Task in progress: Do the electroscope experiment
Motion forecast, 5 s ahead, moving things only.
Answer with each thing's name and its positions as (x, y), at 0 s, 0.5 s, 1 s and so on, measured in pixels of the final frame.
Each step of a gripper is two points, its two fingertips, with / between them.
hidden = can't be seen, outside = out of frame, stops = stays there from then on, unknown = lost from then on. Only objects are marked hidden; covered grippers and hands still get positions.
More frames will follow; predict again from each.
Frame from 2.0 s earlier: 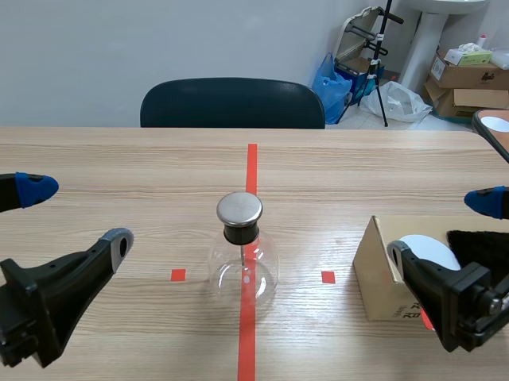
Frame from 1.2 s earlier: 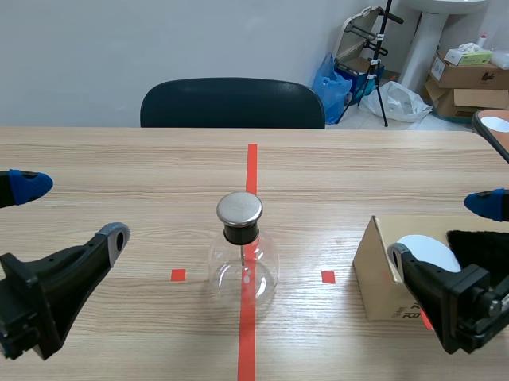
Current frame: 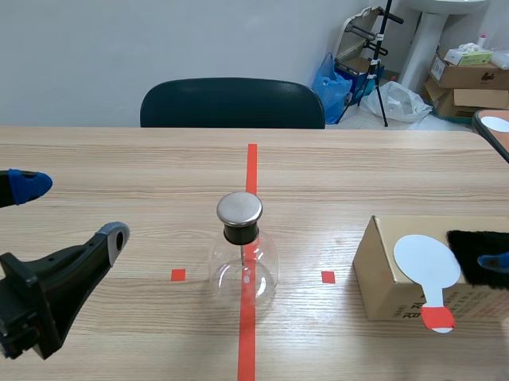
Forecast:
robot's right gripper: outside/(481, 278) outside outside/(503, 311) (435, 348)/(477, 283) (417, 344)/(454, 282) (417, 344)/(454, 282) (425, 330)/(443, 300) (433, 316)/(434, 314) stops

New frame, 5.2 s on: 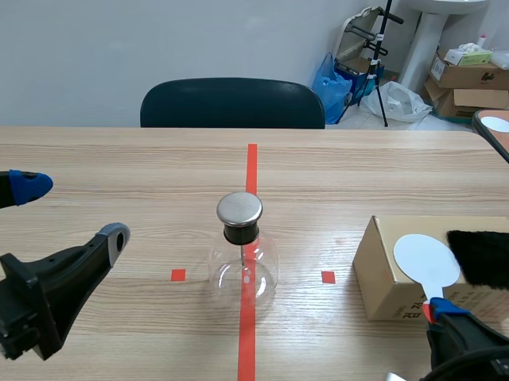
white paddle with red-taped handle: (429, 274) (429, 274) (429, 274) (429, 274) (429, 274) (442, 251) (434, 191) (391, 162) (349, 166) (343, 174) (338, 182)
robot's left gripper: (56, 186)/(125, 228) (56, 186)/(125, 228) (56, 186)/(125, 228) (56, 186)/(125, 228) (57, 189)/(126, 235) (58, 189)/(126, 235) (80, 196)/(99, 214) (53, 183)/(53, 183) (135, 262)/(135, 262) (192, 287)/(192, 287) (197, 286)/(197, 286)
robot's right gripper: (433, 316)/(434, 314) (433, 316)/(434, 314) (433, 316)/(434, 314) (433, 316)/(434, 314) (433, 316)/(434, 315) (446, 307)/(447, 306) (449, 213)/(450, 212) (389, 177)/(390, 176) (343, 203)/(344, 202) (334, 216)/(334, 215) (334, 217)/(334, 216)

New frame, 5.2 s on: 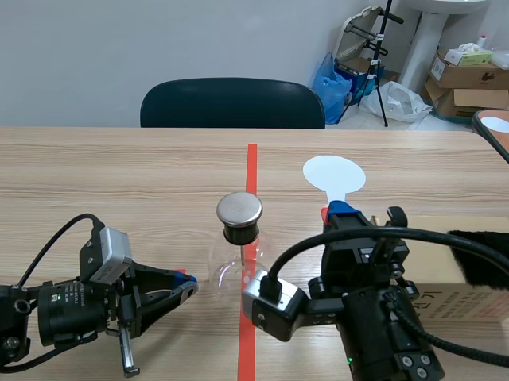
white paddle with red-taped handle: (336, 185) (336, 185) (336, 185) (336, 185) (336, 185) (336, 185) (336, 185) (319, 187) (266, 200) (233, 209) (234, 209)
robot's right gripper: (334, 217)/(334, 216) (334, 217)/(334, 216) (334, 217)/(334, 216) (334, 217)/(334, 216) (334, 217)/(334, 216) (334, 217)/(334, 216) (334, 217)/(334, 216) (318, 219)/(318, 218) (257, 237)/(258, 235) (244, 243)/(244, 242) (244, 243)/(244, 242)

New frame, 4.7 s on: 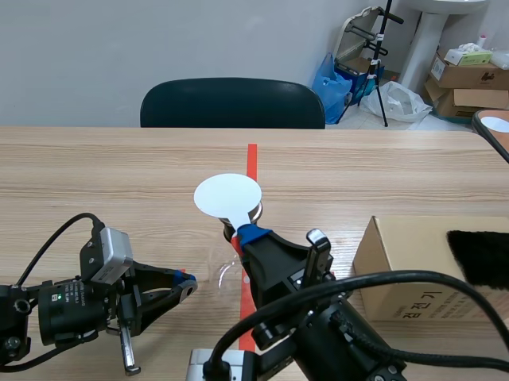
white paddle with red-taped handle: (233, 209) (238, 208) (297, 189) (339, 190) (328, 192) (291, 196) (256, 202) (239, 210) (257, 206) (303, 199) (350, 191)
robot's right gripper: (244, 243)/(244, 242) (247, 242)/(247, 240) (301, 221)/(302, 220) (343, 223)/(343, 222) (347, 222)/(347, 221) (317, 221)/(317, 220) (260, 239)/(260, 238) (249, 245)/(249, 244) (249, 245)/(249, 244) (288, 229)/(288, 228) (355, 219)/(356, 218)

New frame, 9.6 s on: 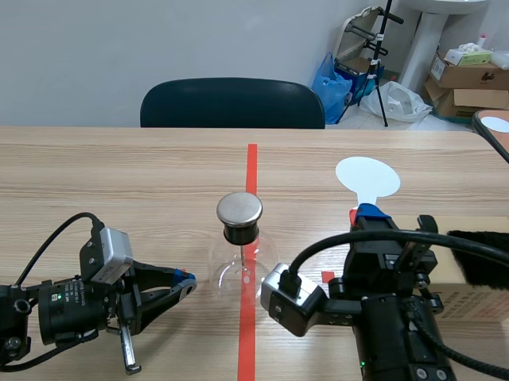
white paddle with red-taped handle: (367, 188) (365, 188) (387, 198) (426, 216) (489, 221) (507, 246) (507, 262) (507, 271) (507, 278) (507, 282) (504, 284)
robot's left gripper: (195, 283)/(195, 283) (195, 283)/(195, 283) (195, 283)/(195, 283) (195, 283)/(195, 283) (192, 282)/(192, 282) (130, 292)/(130, 292) outside outside outside (43, 299)/outside (38, 283)/outside
robot's right gripper: (362, 219)/(363, 218) (362, 219)/(363, 218) (356, 219)/(357, 218) (416, 241)/(417, 240) outside outside outside outside outside outside outside

